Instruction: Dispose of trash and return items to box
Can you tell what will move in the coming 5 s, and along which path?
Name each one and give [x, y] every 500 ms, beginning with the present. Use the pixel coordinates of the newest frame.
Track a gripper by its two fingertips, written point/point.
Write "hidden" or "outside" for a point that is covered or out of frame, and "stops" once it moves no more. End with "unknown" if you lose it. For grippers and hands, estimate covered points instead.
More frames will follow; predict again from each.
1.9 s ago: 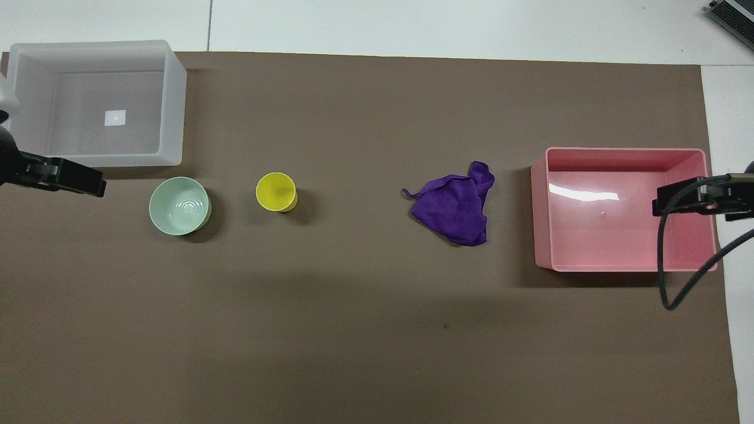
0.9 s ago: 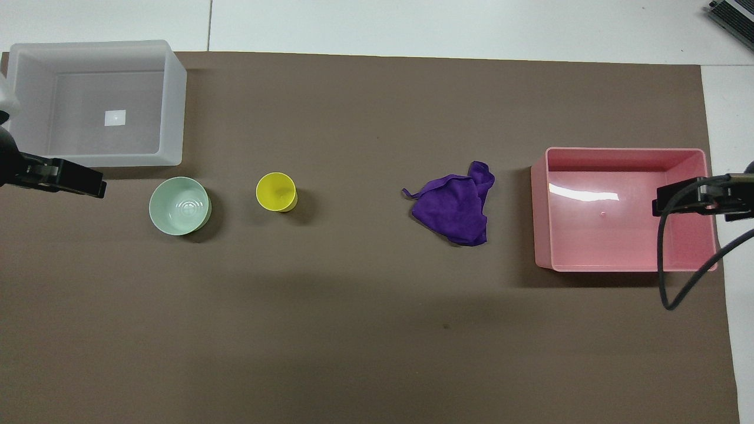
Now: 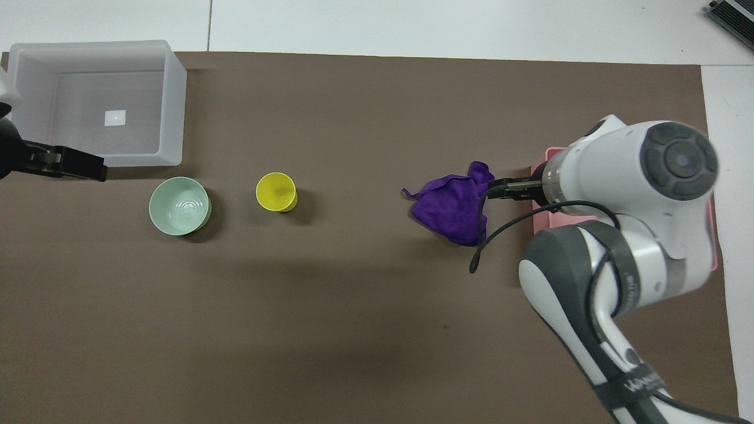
pale green bowl: [180, 206] [180, 206] [180, 206] [180, 206] [180, 206] [178, 206] [156, 188] [116, 139] [103, 108] [109, 98] [121, 104]
purple cloth: [454, 205] [454, 205] [453, 205] [454, 206] [475, 202] [490, 200] [582, 198] [612, 204] [596, 210] [589, 212] [588, 212]
robot's left gripper: [106, 169]/[42, 163] [152, 188]/[100, 184] [158, 201]/[112, 199] [166, 206]/[123, 203] [164, 209]/[139, 207] [147, 203]/[145, 203] [112, 170]/[110, 170] [73, 124]/[71, 124] [69, 100]/[67, 100] [78, 100]/[77, 100] [98, 109]/[96, 110]
robot's right gripper: [529, 190]/[482, 191] [506, 198]/[465, 200] [490, 204]/[456, 206] [461, 206]/[455, 206] [479, 200]/[474, 199] [548, 201]/[543, 200] [641, 198]/[635, 198] [623, 207]/[618, 207] [622, 207]/[597, 208] [607, 201]/[560, 200] [641, 200]/[584, 197]

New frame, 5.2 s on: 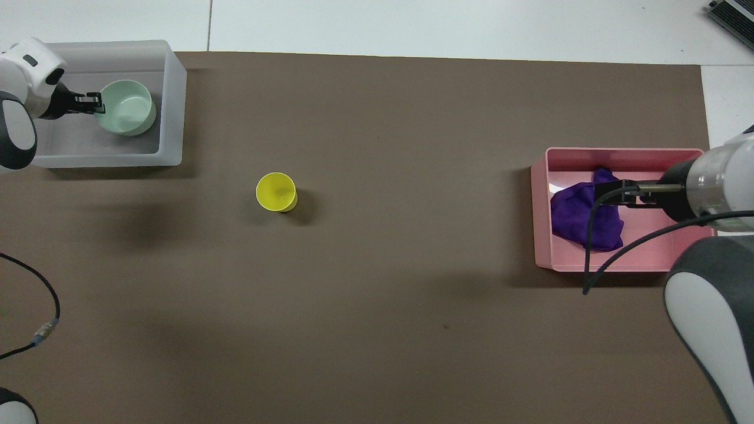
yellow cup: [277, 192] [277, 192] [277, 192] [277, 192] [277, 192] [277, 192] [275, 191] [248, 171] [211, 145] [120, 106] [86, 96]
robot's left gripper: [99, 107]/[90, 108] [102, 90]/[55, 88] [132, 134]/[80, 128] [207, 169]/[157, 165] [261, 191]/[215, 185] [276, 195]/[235, 189] [269, 193]/[254, 191] [236, 173]/[235, 173] [156, 121]/[155, 121] [81, 99]/[80, 99] [64, 100]/[62, 100]
robot's right gripper: [660, 201]/[600, 198] [728, 213]/[657, 207] [726, 220]/[660, 212] stops

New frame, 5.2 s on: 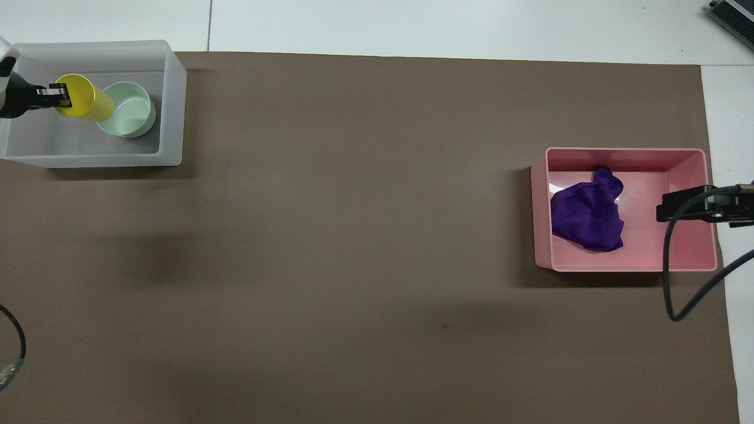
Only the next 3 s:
yellow cup: [84, 98] [110, 102] [118, 110] stops
robot's left gripper: [76, 100]/[74, 100] [100, 109]/[99, 110] [117, 106]/[87, 107] [122, 113]/[72, 107] [103, 145]/[45, 132] [105, 167]/[45, 150] [91, 175]/[28, 158]

